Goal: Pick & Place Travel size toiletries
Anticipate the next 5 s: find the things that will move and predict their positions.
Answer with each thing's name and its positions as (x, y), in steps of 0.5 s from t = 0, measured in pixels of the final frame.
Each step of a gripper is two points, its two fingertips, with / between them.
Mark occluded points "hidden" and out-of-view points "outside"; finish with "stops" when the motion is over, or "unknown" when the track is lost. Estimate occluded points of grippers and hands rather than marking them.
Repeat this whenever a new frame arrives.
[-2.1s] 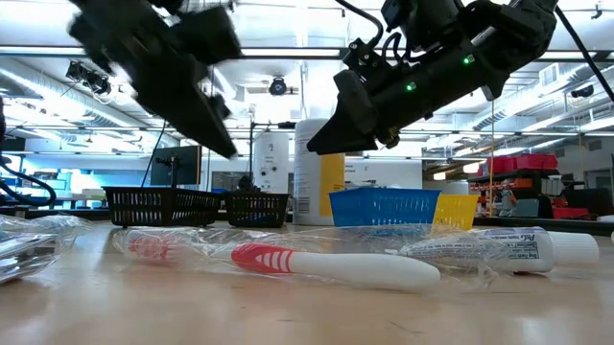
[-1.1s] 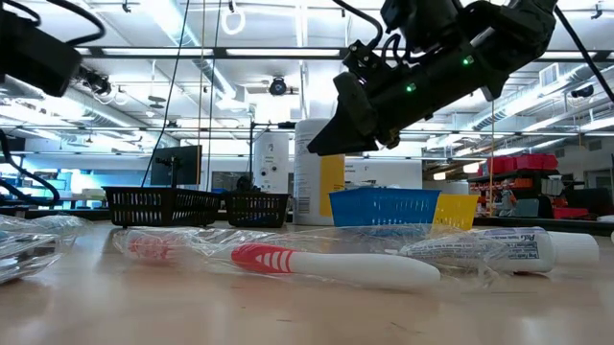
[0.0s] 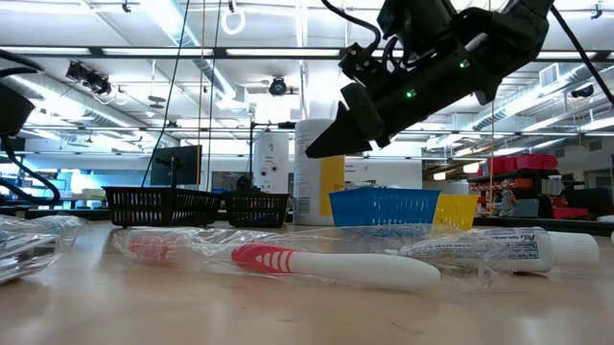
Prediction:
wrapped teal and white toothbrush: (5, 233) (5, 232) (46, 194) (137, 121) (211, 76) (272, 42) (285, 49) (298, 56) (347, 95) (419, 153) (432, 169)
robot's left gripper: outside outside (65, 192)/(66, 191) (230, 71)/(233, 70) (264, 25)/(267, 24) (302, 8)/(305, 6) (316, 17)/(319, 15) (314, 25)/(318, 23) (302, 45)/(315, 39) (301, 48)/(316, 41) (299, 52)/(314, 45)
robot's right gripper: (307, 154)/(313, 154) (305, 151)/(312, 151) (291, 125)/(296, 129) (281, 87)/(282, 95) (281, 59)/(279, 71) (281, 32)/(279, 49) (280, 36)/(279, 51) (279, 57)/(279, 61) (321, 101)/(323, 103) (419, 157)/(421, 158) (424, 187)/(426, 187)

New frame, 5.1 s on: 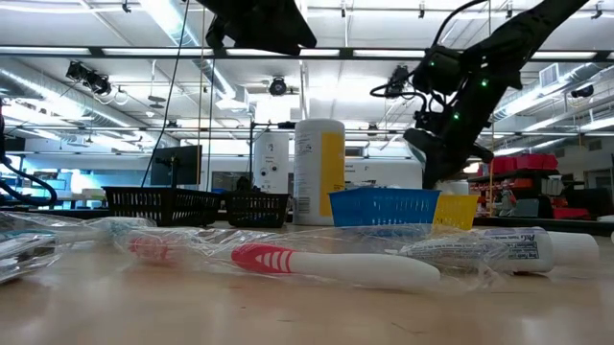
wrapped teal and white toothbrush: (432, 170) (421, 179) (410, 189) (400, 197) (396, 198) (391, 200) stops
robot's left gripper: (299, 52)/(314, 45) (300, 53)/(315, 46) (302, 54)/(316, 47) (302, 54)/(316, 47) (258, 121)/(268, 117) (199, 161)/(209, 157) (202, 160)/(210, 153) (228, 131)/(226, 124) (286, 92)/(286, 82) (289, 97)/(287, 89) (287, 99)/(286, 90)
robot's right gripper: (425, 188)/(428, 188) (420, 184)/(425, 184) (414, 177)/(420, 177) (427, 185)/(434, 185) (369, 135)/(369, 139) (339, 111)/(339, 114) (338, 113)/(337, 119) (348, 117)/(344, 124) (403, 160)/(396, 168) (407, 105)/(392, 116) (397, 43)/(376, 53)

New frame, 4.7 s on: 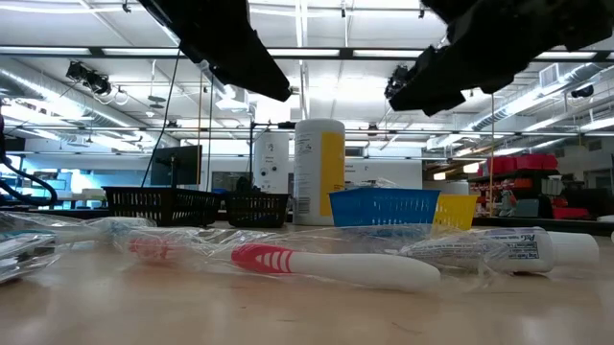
small white toothpaste tube: (499, 250) (499, 250) (499, 250) (499, 250) (501, 249) (393, 199) (334, 141) (332, 134) (331, 127) (327, 131) (310, 134)
robot's left gripper: (289, 97)/(288, 89) (290, 96)/(290, 86) (306, 87)/(311, 74) (310, 91)/(316, 79) (311, 90)/(317, 77) (311, 86)/(314, 70) (312, 98)/(315, 75) (300, 130)/(315, 111) (312, 117)/(317, 109) (314, 114)/(314, 114) (297, 128)/(297, 128)
robot's right gripper: (410, 95)/(394, 107) (360, 50)/(351, 57) (413, 115)/(395, 132) (522, 210)/(487, 214) (507, 255)/(482, 254) (400, 210)/(397, 208) (344, 155)/(343, 149) (347, 135)/(350, 128) (344, 138)/(347, 131) (342, 140)/(347, 133) (333, 153)/(340, 149)

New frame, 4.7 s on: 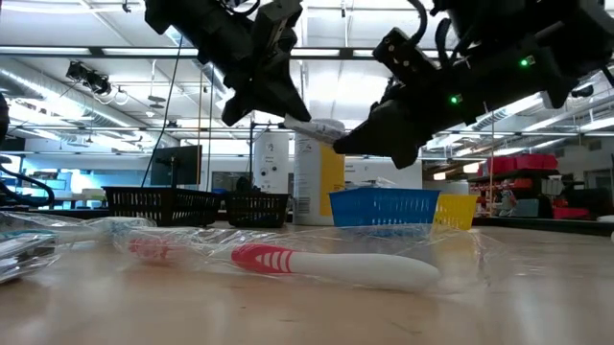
small white toothpaste tube: (325, 132) (300, 135) (275, 138) (177, 147) hidden hidden hidden hidden hidden hidden hidden
robot's left gripper: (308, 122)/(308, 122) (294, 127)/(294, 127) (264, 122)/(264, 122) (171, 137)/(171, 137) (158, 178)/(164, 178) (226, 133)/(234, 130) (243, 120)/(248, 117) (244, 119)/(248, 116) (242, 122)/(246, 119) stops
robot's right gripper: (335, 147)/(340, 141) (329, 149)/(335, 147) (327, 157)/(332, 155) (326, 161)/(331, 159) (322, 164)/(324, 165) (307, 118)/(307, 124) (300, 107)/(305, 117) (339, 83)/(322, 108) outside outside outside

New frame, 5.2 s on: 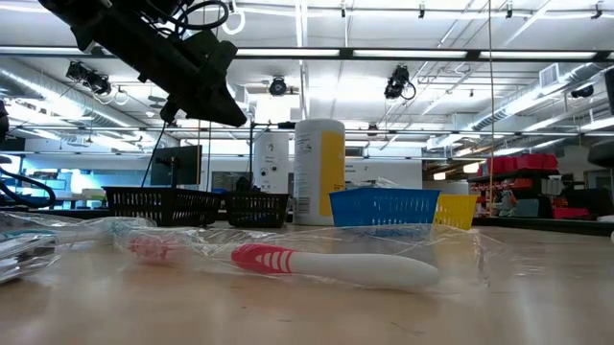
clear-wrapped toiletry item: hidden (421, 127) (402, 157) (382, 188) hidden hidden hidden hidden hidden hidden hidden
wrapped red and white toothbrush: (293, 260) (293, 260) (293, 260) (293, 260) (293, 260) (293, 260) (293, 260) (292, 260) (289, 259) (304, 240) (403, 160)
robot's left gripper: (241, 123)/(245, 121) (240, 124)/(244, 122) (240, 125)/(244, 123) (239, 125)/(243, 123) (239, 125)/(243, 123) (240, 122)/(244, 120) (240, 119)/(244, 115) (232, 119)/(236, 115) (203, 161)/(206, 158) (210, 154)/(213, 151) (223, 135)/(226, 131)
robot's right gripper: outside (407, 121)/(409, 125) (358, 156)/(363, 157) (362, 174)/(370, 175) (335, 148)/(342, 154) (345, 111)/(344, 124) (297, 79)/(297, 101) (327, 179)/(327, 186) (344, 289)/(343, 278) (338, 255)/(338, 252) (428, 112)/(429, 112)

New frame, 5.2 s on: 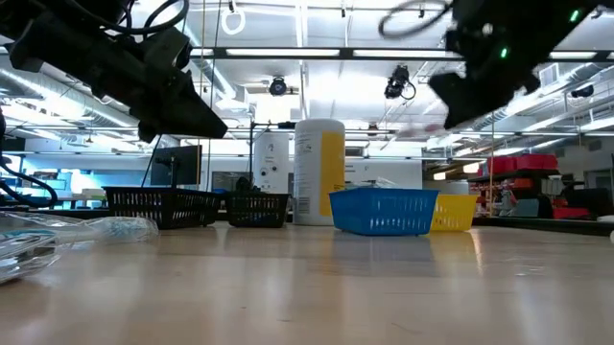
wrapped red and white toothbrush: (442, 128) (434, 169) (421, 191) (405, 198) stops
white and red toothpaste tube: hidden hidden hidden hidden hidden hidden hidden hidden (605, 236) (527, 173) (387, 60)
robot's left gripper: (224, 134)/(226, 130) (236, 117)/(240, 113) (238, 120)/(241, 115) (238, 120)/(241, 115) (240, 118)/(242, 113) (241, 110)/(243, 98) (241, 112)/(243, 102) (243, 117)/(247, 107) (244, 118)/(248, 109) (244, 118)/(248, 109) (249, 107)/(252, 96)
robot's right gripper: (446, 124)/(449, 123) (431, 176)/(434, 175) (425, 190)/(432, 188) (403, 171)/(413, 169) (368, 150)/(371, 154) (376, 140)/(374, 146) (587, 206)/(567, 209) outside outside (574, 219)/(562, 220) (358, 33)/(358, 42)

